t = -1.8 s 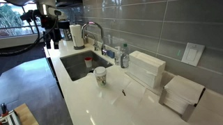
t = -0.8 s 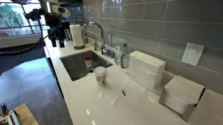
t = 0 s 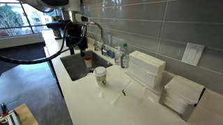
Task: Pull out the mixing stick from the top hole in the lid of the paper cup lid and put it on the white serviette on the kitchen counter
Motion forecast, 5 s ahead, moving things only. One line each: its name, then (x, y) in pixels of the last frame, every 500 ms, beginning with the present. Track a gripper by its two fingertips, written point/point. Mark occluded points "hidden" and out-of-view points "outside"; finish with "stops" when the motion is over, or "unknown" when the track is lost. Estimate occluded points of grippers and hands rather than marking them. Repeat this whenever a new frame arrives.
gripper: (83, 57)/(73, 55) (89, 66)/(79, 64) (89, 67)/(79, 64) (96, 69)/(86, 66) (98, 72)/(92, 70) (100, 71)/(95, 69) (100, 73)/(96, 71) (98, 73)/(96, 72) (98, 72)/(95, 71) stops

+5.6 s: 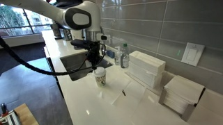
wooden mixing stick: (97, 76) (96, 72) (95, 68) (93, 64) (92, 61) (97, 58) (108, 57) (117, 60) (123, 67) (121, 69) (119, 71)
gripper: (95, 70)/(94, 70) (95, 66)/(94, 66) (94, 62)/(93, 62) (93, 58)/(92, 57) (91, 54)/(90, 53) (94, 49)/(93, 49) (106, 47)/(105, 46) (114, 55)/(113, 55) (120, 63)/(119, 62) (119, 66)/(118, 65) (114, 71)/(113, 71)

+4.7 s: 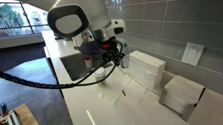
wooden mixing stick: (121, 70) (118, 71) hidden hidden hidden hidden hidden hidden hidden (117, 89) (117, 89)
gripper: (118, 66)/(117, 65) (113, 73)/(112, 73) (110, 75)/(109, 75) (112, 76)/(111, 76) (112, 82)/(111, 81) (114, 86)/(113, 85) (117, 89)/(110, 86) (125, 90)/(111, 86) (127, 102)/(113, 95) (111, 88)/(98, 81) (92, 62)/(82, 57)

